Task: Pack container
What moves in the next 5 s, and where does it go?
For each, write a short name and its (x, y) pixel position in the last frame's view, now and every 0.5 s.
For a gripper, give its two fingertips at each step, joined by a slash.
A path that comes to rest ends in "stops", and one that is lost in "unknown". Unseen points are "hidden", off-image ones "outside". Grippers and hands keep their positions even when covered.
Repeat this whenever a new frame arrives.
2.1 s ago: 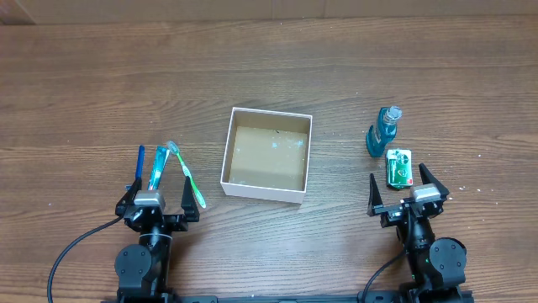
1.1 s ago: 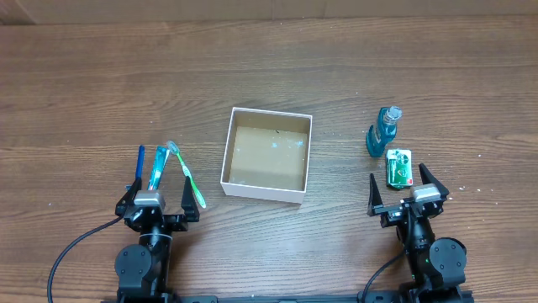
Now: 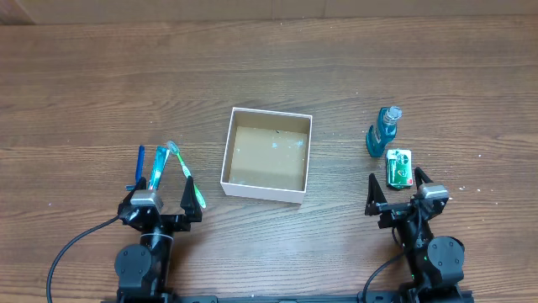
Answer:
teal mouthwash bottle: (382, 132) (382, 132) (382, 132) (382, 132) (382, 132) (381, 132) (369, 115) (313, 112) (259, 132) (251, 135) (248, 137)
robot's left gripper: (146, 179)/(189, 178) (135, 175)/(183, 171) (140, 162)/(187, 155) stops
robot's right gripper: (372, 175)/(415, 170) (377, 138)/(422, 139) (366, 103)/(411, 105) (366, 114)/(408, 118) (372, 121)/(396, 123) (377, 122)/(391, 123) (377, 121)/(392, 122) (293, 112)/(309, 109) (254, 124)/(269, 124) (246, 126)/(264, 126) (238, 130)/(274, 128)

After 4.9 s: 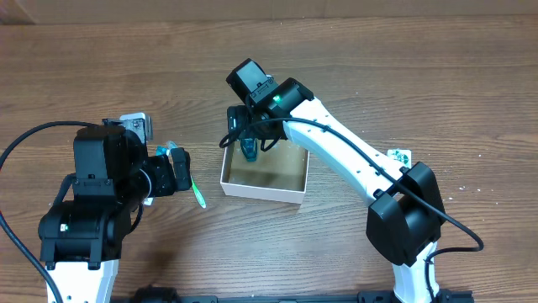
robot's left gripper: (139, 164)/(187, 156) (138, 168)/(186, 160) (169, 173)/(178, 172) (206, 179)/(206, 179) (225, 181)/(225, 181) (222, 187)/(230, 187) (170, 167)/(213, 163) (158, 165)/(205, 161) stops
robot's right gripper: (238, 129)/(273, 128) (256, 101)/(303, 94) (446, 95)/(461, 104) (450, 102)/(450, 102) (445, 103)/(445, 103) (434, 102)/(454, 112) (434, 138)/(462, 151) (388, 153)/(430, 165) (378, 163)/(417, 169) (386, 165)/(424, 174) (380, 164)/(417, 173)

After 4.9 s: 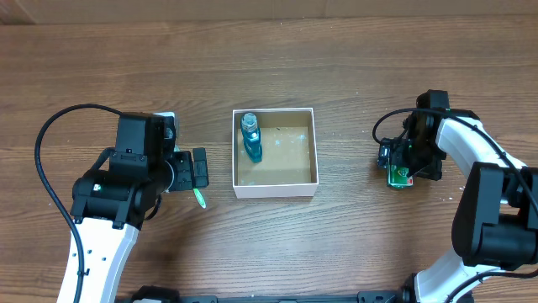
green soap packet: (399, 168) (400, 169) (401, 170) (402, 159) (342, 134) (299, 137) (289, 144) (282, 146) stops
robot's left gripper: (157, 167)/(203, 163) (157, 167)/(203, 163) (157, 167)/(203, 163) (157, 167)/(203, 163) (154, 168)/(201, 163) (154, 168)/(201, 164) (154, 168)/(201, 164) (154, 170)/(201, 165) (152, 181)/(199, 176) (154, 180)/(198, 164) (179, 190)/(215, 172)
robot's right gripper: (380, 165)/(417, 173) (383, 165)/(416, 172) (391, 166)/(412, 170) (393, 159)/(411, 163) (323, 121)/(344, 118) (289, 132)/(307, 130) (276, 137)/(310, 133) (287, 116)/(331, 110) (417, 117)/(463, 139) (419, 142)/(460, 168) (417, 142)/(458, 167)

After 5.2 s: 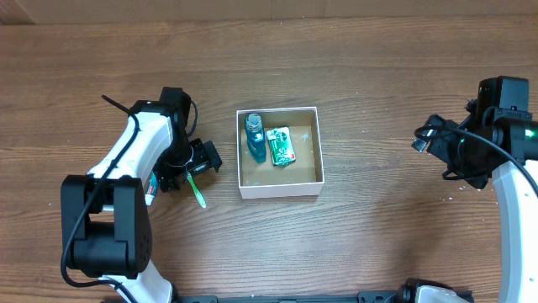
green toothbrush: (187, 173) (187, 173) (187, 173) (188, 177) (190, 169) (240, 124) (282, 145) (289, 172) stops
robot's left gripper: (180, 189)/(215, 170) (178, 192)/(213, 175) (189, 188)/(199, 183) (193, 188)/(194, 187) (190, 183)/(191, 183) (233, 142)/(233, 142) (263, 152)/(263, 152) (257, 151)/(271, 169) (175, 150)/(220, 160) (128, 164)/(170, 154) (148, 179)/(184, 171)

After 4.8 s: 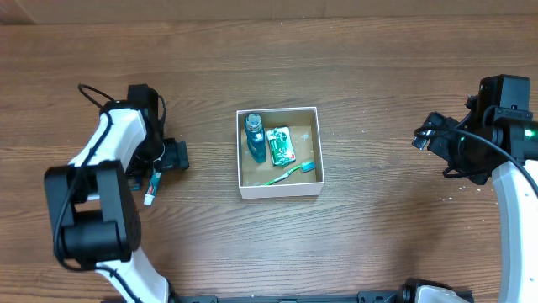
teal toothpaste tube: (156, 175) (167, 173) (186, 150) (230, 150) (277, 165) (275, 178) stops
blue razor: (138, 168) (138, 168) hidden hidden (138, 168) hidden (138, 168) (138, 168) (138, 168) (142, 168) (152, 167)
robot's left gripper: (145, 177)/(182, 169) (163, 175)/(175, 173) (169, 175)/(173, 174) (262, 143)/(265, 145) (272, 157)/(279, 164) (243, 128)/(277, 156) (108, 131)/(156, 120) (117, 172)/(156, 159) (126, 172)/(163, 162) (142, 170)/(149, 168) (147, 171)/(149, 170)

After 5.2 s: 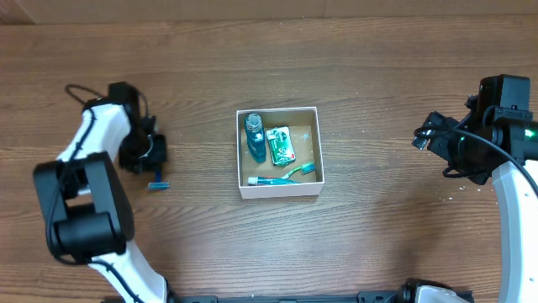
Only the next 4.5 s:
blue razor: (157, 167) hidden hidden hidden (266, 164) stops
robot's left gripper: (158, 167)/(160, 166) (249, 141)/(250, 142) (272, 153)/(273, 155) (262, 141)/(279, 160) (170, 123)/(218, 132) (148, 125)/(195, 122) (131, 160)/(183, 157) (134, 201)/(183, 196) (135, 210)/(184, 205) (135, 210)/(184, 205)
robot's right gripper: (417, 138)/(458, 162) (417, 137)/(459, 161) (417, 137)/(459, 161) (417, 137)/(459, 161) (363, 103)/(408, 108) (357, 86)/(401, 90) (371, 133)/(415, 141) (375, 166)/(418, 175) (371, 170)/(414, 178) (376, 173)/(419, 170)

